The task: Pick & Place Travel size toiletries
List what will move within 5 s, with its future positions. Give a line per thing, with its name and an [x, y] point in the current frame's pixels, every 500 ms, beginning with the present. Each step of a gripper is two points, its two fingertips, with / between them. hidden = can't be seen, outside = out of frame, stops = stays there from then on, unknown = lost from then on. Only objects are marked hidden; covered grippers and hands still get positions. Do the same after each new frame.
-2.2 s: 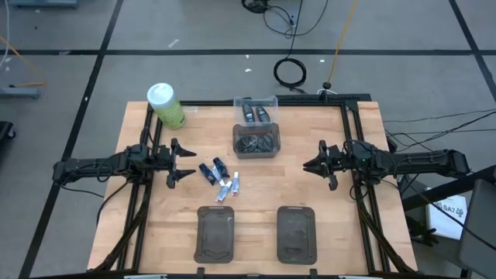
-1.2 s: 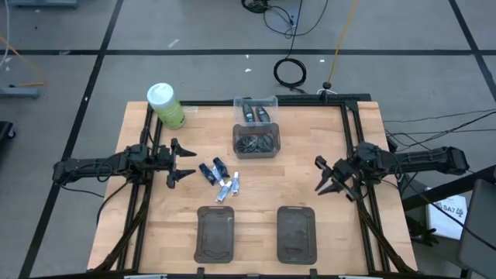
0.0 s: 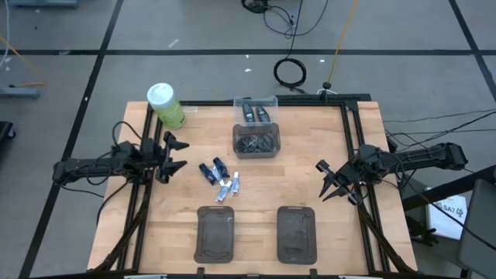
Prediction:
dark blue toiletry tube: [208, 174] [208, 174] [208, 174] [208, 174] hidden hidden hidden hidden hidden [221, 165] [246, 168]
robot's left gripper: [190, 145]/[188, 161] [192, 141]/[192, 154] [201, 156]/[204, 166] [206, 171]/[215, 175] [196, 175]/[209, 177] [195, 162]/[206, 169] [199, 164]/[208, 172] [200, 167]/[209, 176] [203, 173]/[205, 175] [216, 166]/[217, 167] [249, 165]/[249, 166]
robot's right gripper: [322, 200]/[320, 197] [313, 189]/[311, 186] [310, 188]/[308, 185] [303, 175]/[302, 172] [302, 176]/[301, 173] [302, 176]/[301, 173] [302, 176]/[301, 173] [302, 176]/[301, 173] [302, 176]/[301, 173] [301, 177]/[300, 173] [296, 170]/[296, 166]

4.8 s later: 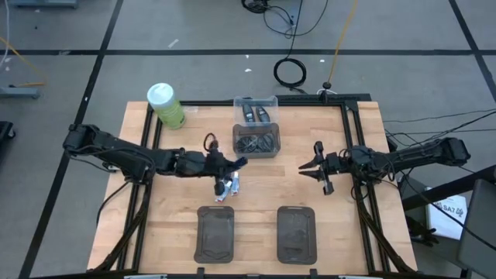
dark blue toiletry tube: [236, 164] [260, 173] [276, 182] [276, 180] [275, 180] [276, 181] [295, 212] [300, 226] [295, 218] stops
robot's left gripper: [241, 165]/[241, 166] [264, 175]/[264, 176] [279, 181]/[279, 183] [279, 180]/[279, 182] [279, 180]/[279, 183] [276, 175]/[276, 184] [257, 154]/[260, 170] [255, 153]/[258, 168] [255, 153]/[258, 168] [248, 157]/[251, 172] [231, 162]/[240, 171]
robot's right gripper: [299, 172]/[298, 168] [293, 172]/[292, 163] [285, 185]/[281, 170] [279, 189]/[276, 174] [278, 184]/[276, 177] [278, 185]/[277, 177] [300, 215]/[294, 209] [306, 233]/[299, 227] [308, 235]/[297, 225] [305, 223]/[295, 213] [288, 183]/[286, 171]

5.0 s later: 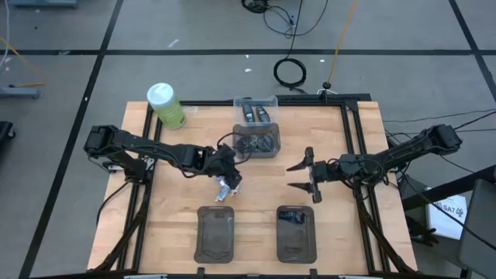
white and blue toothpaste tube: [220, 177] [220, 177] [219, 177] [211, 177] stops
robot's left gripper: [231, 162]/[240, 171] [220, 161]/[231, 167] [218, 167]/[228, 173] [211, 164]/[222, 171] [212, 162]/[222, 170] [216, 165]/[220, 168] [218, 164]/[219, 165] [232, 164]/[233, 165] [264, 175]/[264, 175] [268, 178]/[268, 179] [268, 178]/[268, 179]
robot's right gripper: [288, 183]/[286, 171] [287, 182]/[286, 170] [287, 183]/[286, 170] [287, 183]/[286, 171] [287, 183]/[286, 171] [287, 183]/[286, 171] [287, 183]/[286, 171] [287, 183]/[286, 171] [287, 182]/[286, 169] [277, 181]/[276, 164] [267, 183]/[265, 167]

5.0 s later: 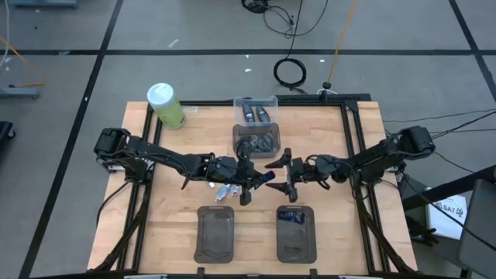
dark blue toiletry tube: [264, 179] [263, 179] [263, 180] [269, 185] [288, 207] [300, 232] [296, 240] [293, 248] stops
robot's left gripper: [268, 178]/[268, 179] [267, 178]/[267, 181] [267, 177]/[267, 181] [265, 182]/[264, 199] [245, 159]/[251, 177] [243, 154]/[249, 172] [243, 154]/[249, 172] [243, 154]/[249, 172] [223, 161]/[231, 176] [200, 167]/[216, 173] [197, 175]/[213, 179]
robot's right gripper: [266, 183]/[265, 167] [265, 183]/[264, 172] [264, 181]/[264, 175] [269, 181]/[268, 175] [292, 209]/[288, 203] [304, 231]/[299, 225] [306, 232]/[300, 224] [305, 230]/[298, 221] [301, 197]/[297, 188] [298, 170]/[299, 161] [298, 171]/[299, 162]

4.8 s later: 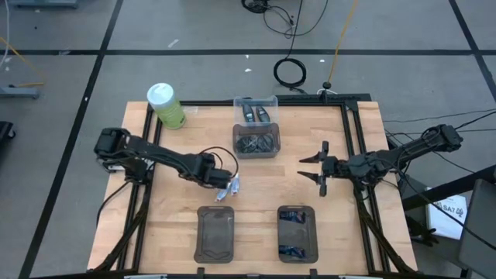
white and blue toothpaste tube: hidden hidden [208, 178] hidden hidden [221, 188] [220, 214] [217, 223] [216, 223] [218, 221] [219, 219]
robot's left gripper: [198, 175]/[214, 180] [196, 174]/[212, 179] [205, 177]/[214, 180] [216, 172]/[218, 174] [219, 169]/[219, 170] [222, 194]/[222, 195] [221, 219]/[221, 221] [218, 230]/[218, 230] [218, 227]/[218, 228] [219, 223]/[219, 225] [219, 223]/[219, 224]
robot's right gripper: [298, 171]/[299, 161] [298, 172]/[299, 163] [299, 173]/[299, 164] [304, 156]/[306, 147] [302, 158]/[304, 149] [302, 158]/[304, 149] [302, 158]/[304, 149] [302, 158]/[304, 149] [313, 167]/[313, 158] [320, 175]/[319, 166] [317, 175]/[316, 166]

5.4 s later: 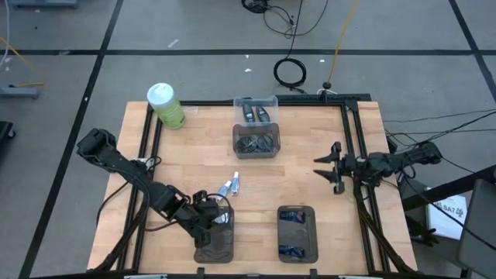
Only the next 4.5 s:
white and blue toothpaste tube: [219, 219] [218, 219] [220, 222] [222, 230] [221, 236] stops
robot's left gripper: [219, 222]/[219, 224] [217, 222]/[217, 224] [213, 225]/[213, 226] [219, 223]/[220, 227] [217, 226]/[221, 237] [224, 193]/[229, 201] [233, 177]/[240, 184] [234, 173]/[242, 180] [231, 174]/[239, 181] [230, 175]/[238, 182]
robot's right gripper: [313, 171]/[313, 163] [313, 159]/[315, 151] stops

